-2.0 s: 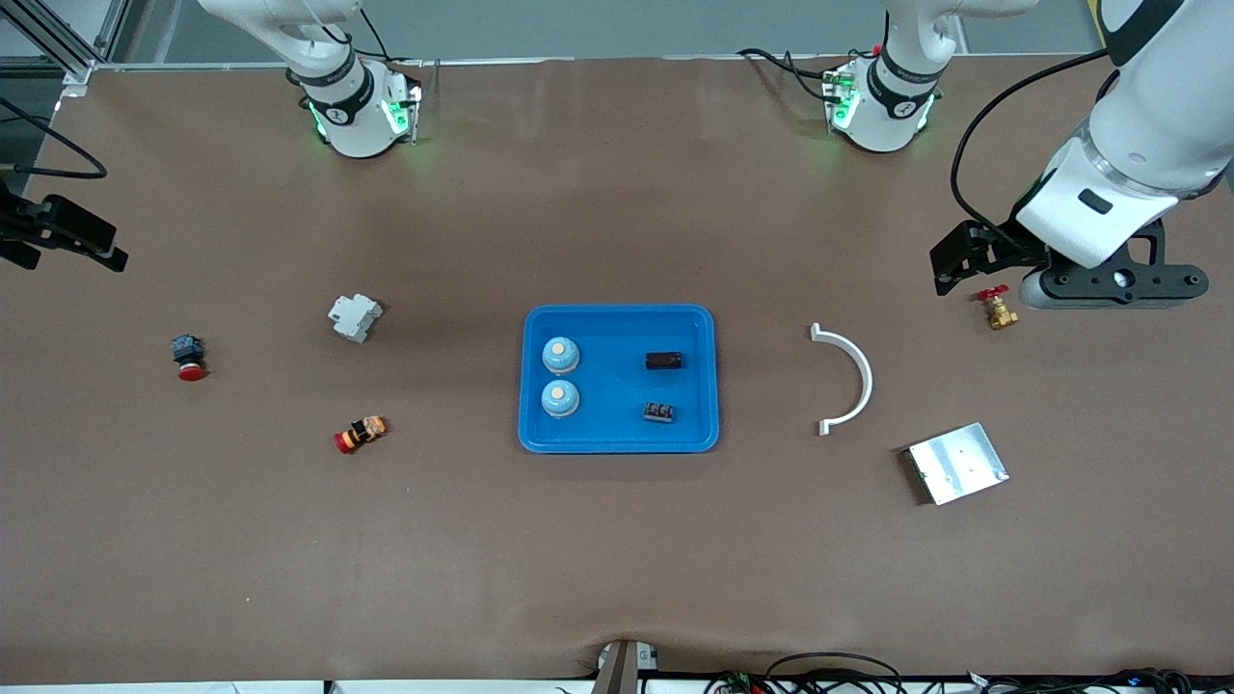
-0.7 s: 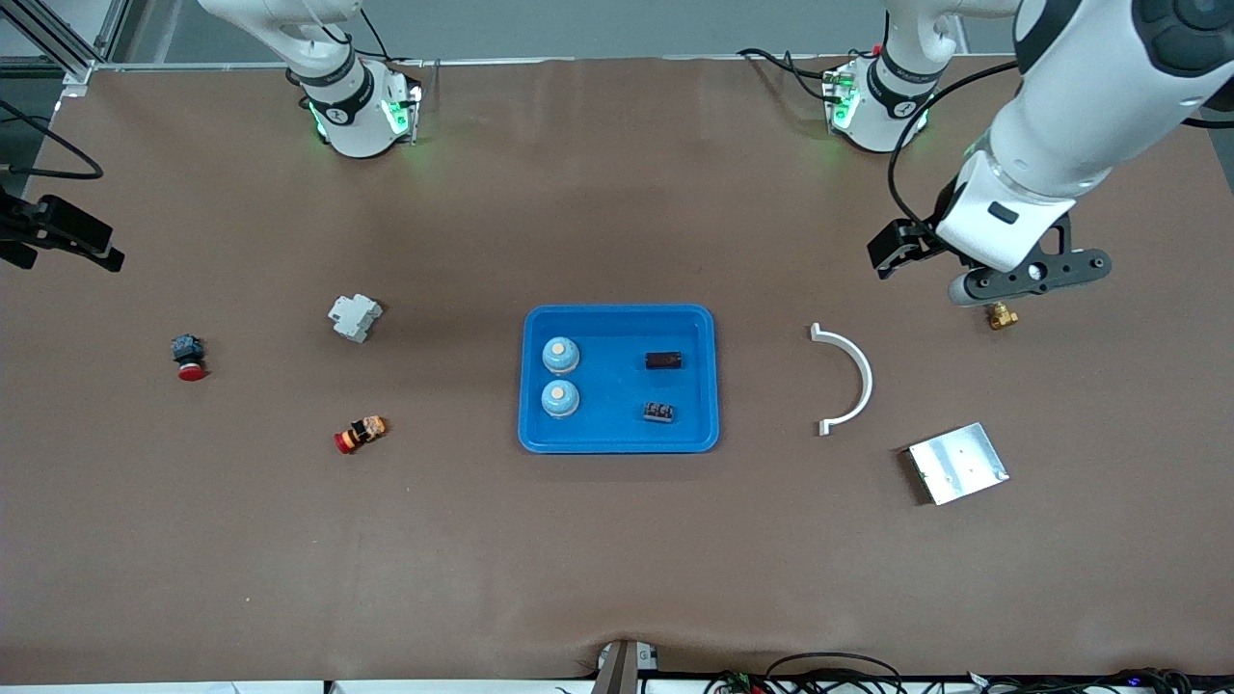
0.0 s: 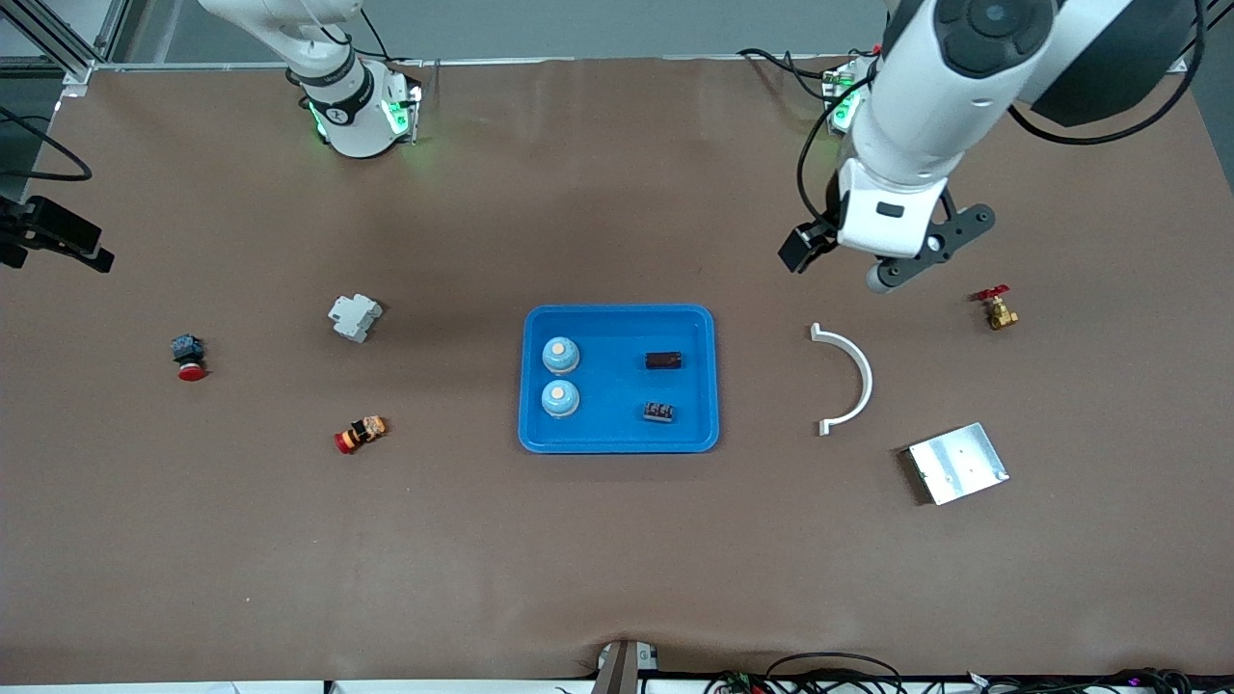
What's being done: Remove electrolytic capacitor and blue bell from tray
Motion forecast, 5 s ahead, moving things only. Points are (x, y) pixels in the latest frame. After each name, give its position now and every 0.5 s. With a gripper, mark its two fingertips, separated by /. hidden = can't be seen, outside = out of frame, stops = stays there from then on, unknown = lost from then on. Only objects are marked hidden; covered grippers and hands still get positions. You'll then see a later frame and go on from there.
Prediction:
robot's left gripper: (801, 266)/(861, 230) (753, 278)/(798, 230) (711, 320)/(743, 268) (692, 324)/(713, 269) (690, 360)/(700, 306) (687, 375)/(688, 323) (674, 376)/(677, 327) (667, 382)/(670, 334) (666, 387)/(668, 339) (665, 390)/(667, 344) (663, 379)/(664, 360)
robot's right gripper: (28, 261)/(108, 265) (28, 260)/(108, 264) (28, 261)/(109, 265) (30, 261)/(110, 265) (36, 262)/(116, 265) (74, 266)/(153, 265) (203, 306)/(273, 301) (288, 336)/(356, 330) (346, 336)/(412, 332) (423, 338)/(485, 340) (465, 342)/(521, 350)

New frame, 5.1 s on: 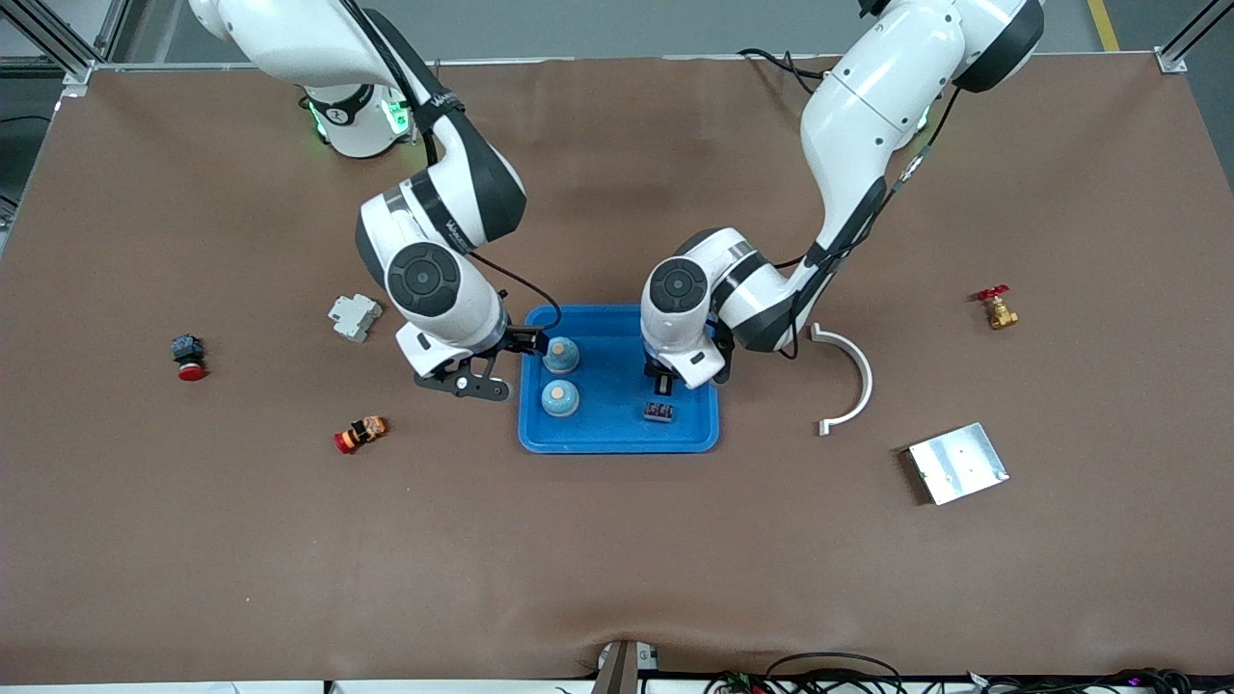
light blue bell: (559, 355) (559, 355) (559, 355) (559, 355) (559, 355) (559, 355) (559, 355) (559, 355) (556, 354) (459, 343) (343, 336)
dark brown cylindrical capacitor: (663, 360) (696, 370) (729, 379) (768, 385) (788, 376) (799, 363) (808, 361) (819, 369) (819, 373) stops
robot's left gripper: (663, 379)/(665, 362) (663, 376)/(672, 359) (722, 382)/(739, 372) (775, 396)/(795, 392) (803, 398)/(823, 398) (800, 375)/(819, 377) (803, 372)/(822, 374) (818, 383)/(836, 386) (812, 384)/(831, 386) (810, 384)/(829, 386) (799, 384)/(838, 388)
robot's right gripper: (475, 339)/(531, 349) (507, 347)/(558, 362) (530, 339)/(578, 356) (545, 341)/(588, 365) (544, 339)/(586, 364) (543, 340)/(584, 365) (546, 341)/(584, 363) (553, 348)/(581, 364) (548, 342)/(578, 357) (446, 334)/(481, 345) (322, 328)/(360, 332)

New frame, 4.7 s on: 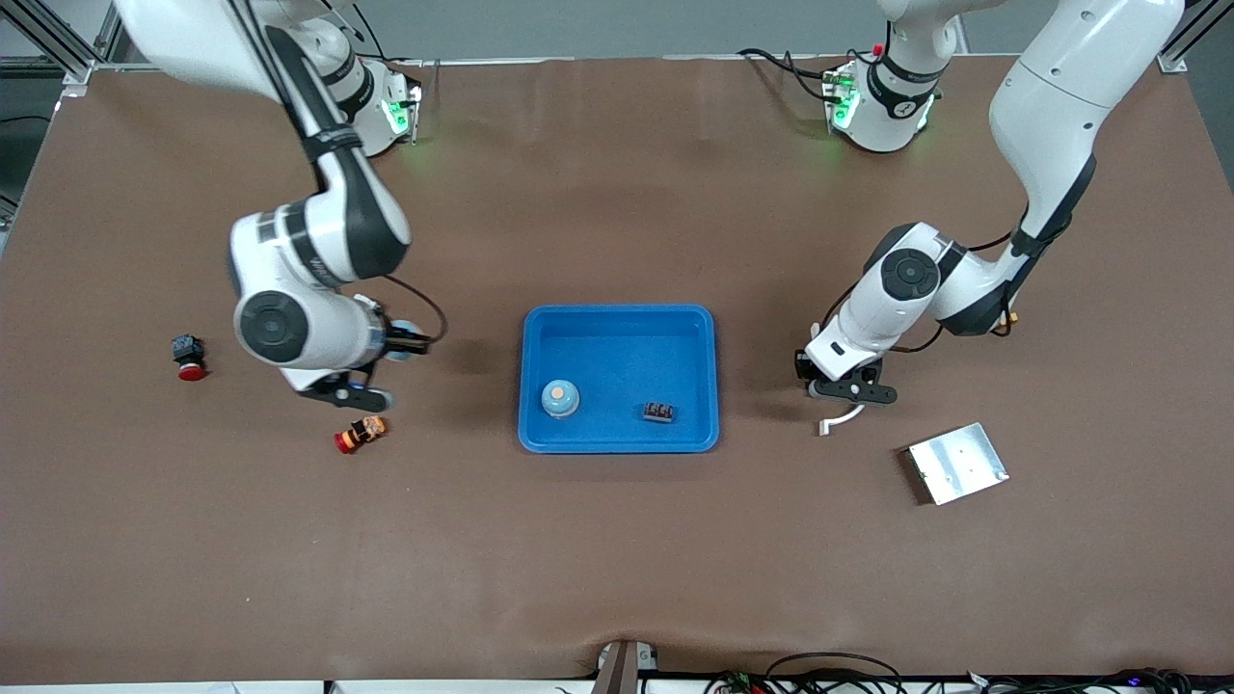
light blue bell: (401, 339) (303, 334) (244, 338) (231, 342) hidden hidden hidden hidden hidden (247, 345) (247, 345)
robot's left gripper: (809, 384)/(829, 387) (802, 385)/(851, 386) (814, 394)/(867, 389) (809, 406)/(858, 381) (739, 407)/(763, 360) (715, 420)/(725, 368) (692, 422)/(697, 371) (687, 428)/(690, 378) (674, 427)/(678, 378) (666, 427)/(671, 379) (656, 425)/(662, 377)
robot's right gripper: (385, 333)/(421, 341) (285, 327)/(321, 327) (185, 333)/(220, 325) (216, 339)/(249, 330) (201, 339)/(249, 327) (214, 345)/(268, 339) (364, 341)/(417, 354) (482, 358)/(524, 388) (533, 360)/(571, 393) (535, 369)/(571, 403) (541, 373)/(576, 407)

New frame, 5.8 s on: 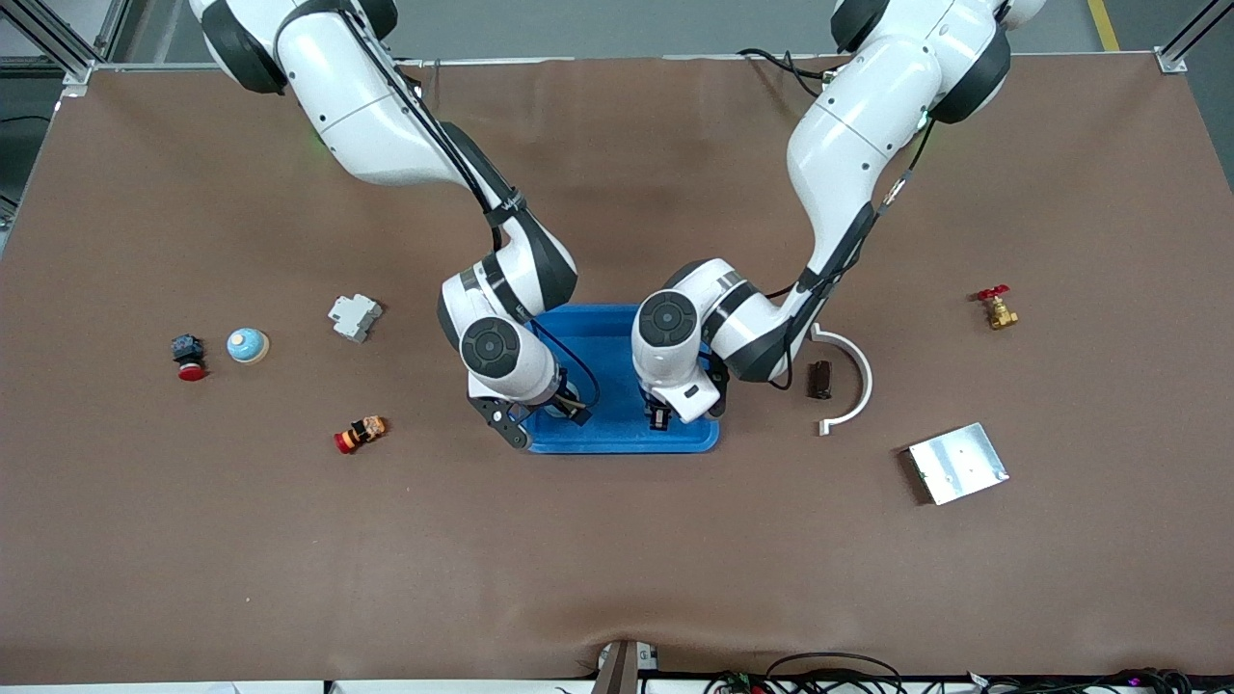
light blue bell: (559, 397) (558, 397) (558, 397) (550, 396) (476, 388) (365, 384) (308, 387) (298, 395) (308, 397) stops
small black striped capacitor: (657, 411) (657, 405) (656, 400) (656, 395) hidden hidden (777, 396) (854, 383) (883, 379) (893, 377) (894, 376)
robot's left gripper: (659, 420)/(662, 387) (659, 420)/(663, 402) (659, 398)/(668, 382) (671, 387)/(687, 375) (704, 396)/(724, 390) (729, 401)/(750, 398) (785, 405)/(807, 402) (860, 399)/(881, 400) (884, 395)/(904, 398) (891, 390)/(910, 393) (889, 384)/(908, 387)
robot's right gripper: (543, 377)/(578, 411) (543, 381)/(573, 411) (549, 386)/(572, 408) (541, 383)/(566, 406) (462, 380)/(491, 401) (328, 375)/(362, 385) (290, 380)/(322, 384) (278, 391)/(309, 397) (286, 392)/(317, 397) (278, 390)/(322, 399) (243, 385)/(294, 393)

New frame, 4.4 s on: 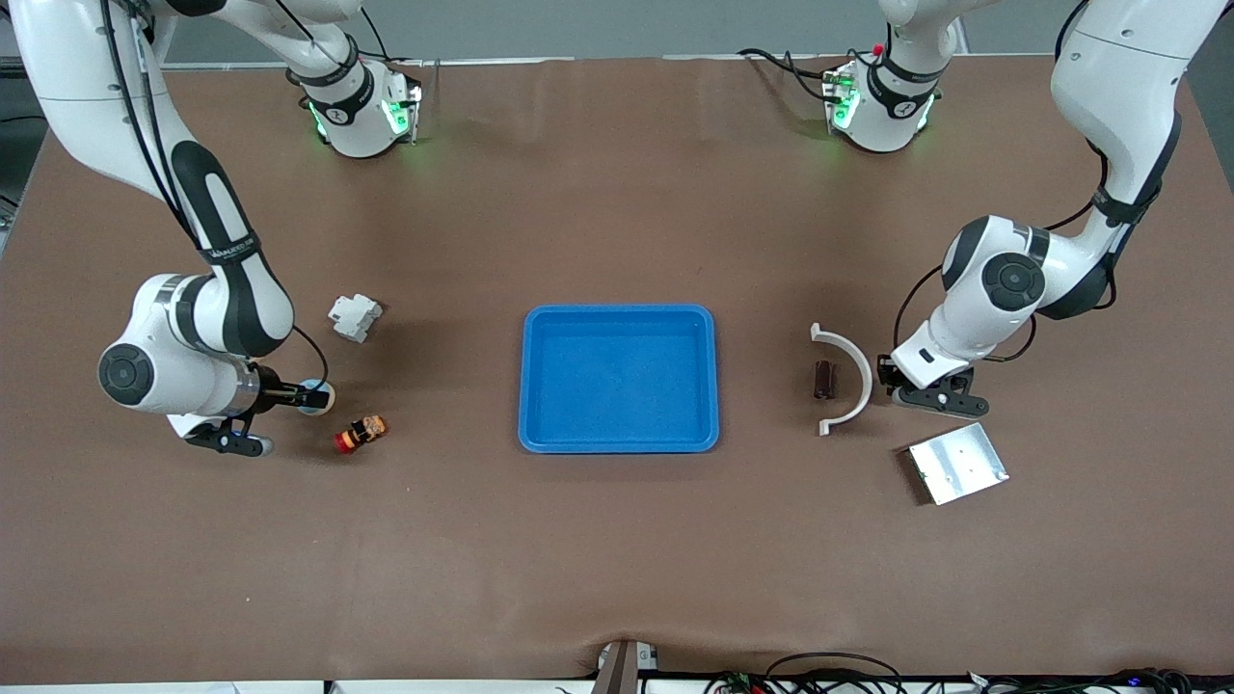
robot's left gripper: (891, 391)/(910, 394) (889, 384)/(908, 388) (892, 382)/(910, 385) (888, 382)/(907, 385) (883, 385)/(901, 388) (890, 385)/(929, 391) (890, 390)/(942, 395) (894, 403)/(950, 406) (899, 409)/(956, 410) (918, 387)/(982, 384) (985, 332)/(1060, 332)
robot's right gripper: (282, 391)/(322, 398) (249, 387)/(300, 396) (187, 338)/(247, 345) (93, 255)/(162, 262) (56, 276)/(133, 285) (63, 268)/(140, 278) (68, 283)/(151, 285) (53, 267)/(136, 269) (46, 260)/(129, 264) (46, 269)/(127, 273) (42, 278)/(123, 282)

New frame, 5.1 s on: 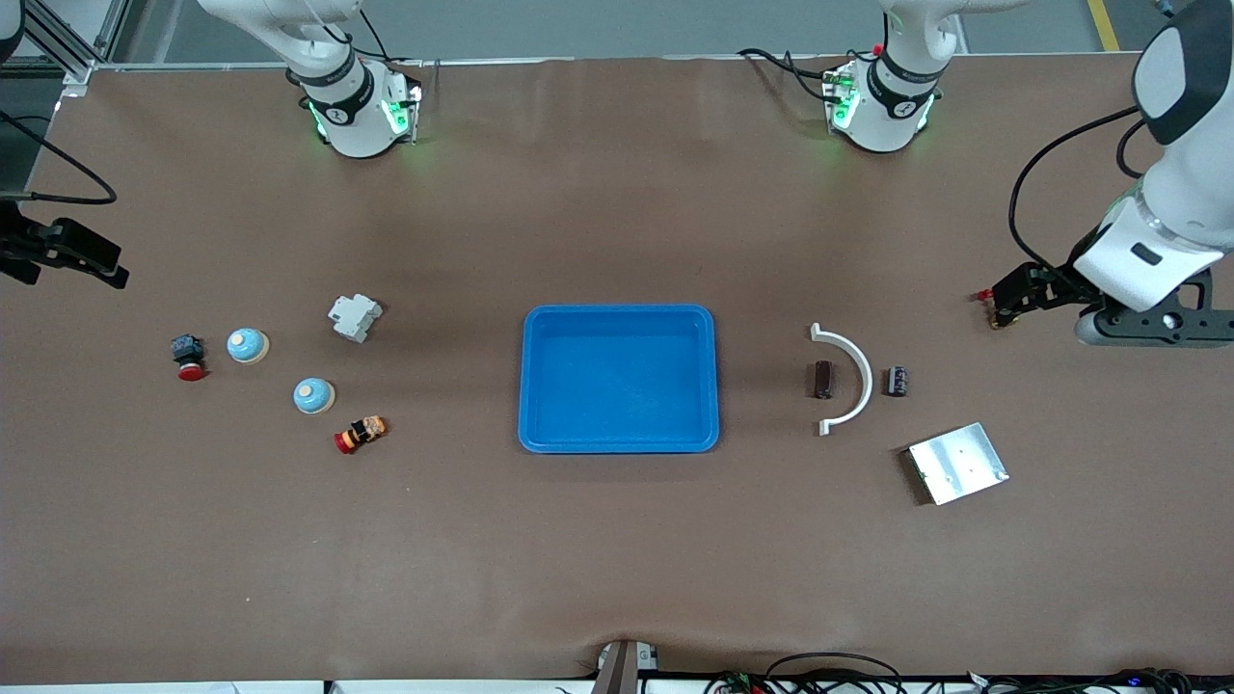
robot's left gripper: (1001, 321)/(1079, 323) (1017, 305)/(1099, 310) (1015, 304)/(1097, 310) (1009, 302)/(1092, 310) (991, 287)/(1072, 294) (983, 280)/(1064, 288) (992, 281)/(1073, 288) (997, 278)/(1078, 284) (984, 275)/(1067, 283) stops
robot's right gripper: (41, 277)/(122, 281) (41, 285)/(123, 288) (50, 285)/(130, 287) (55, 285)/(134, 287) (62, 286)/(142, 286) (65, 282)/(142, 288) (70, 277)/(146, 281) (60, 273)/(139, 276) (47, 278)/(128, 281) stops

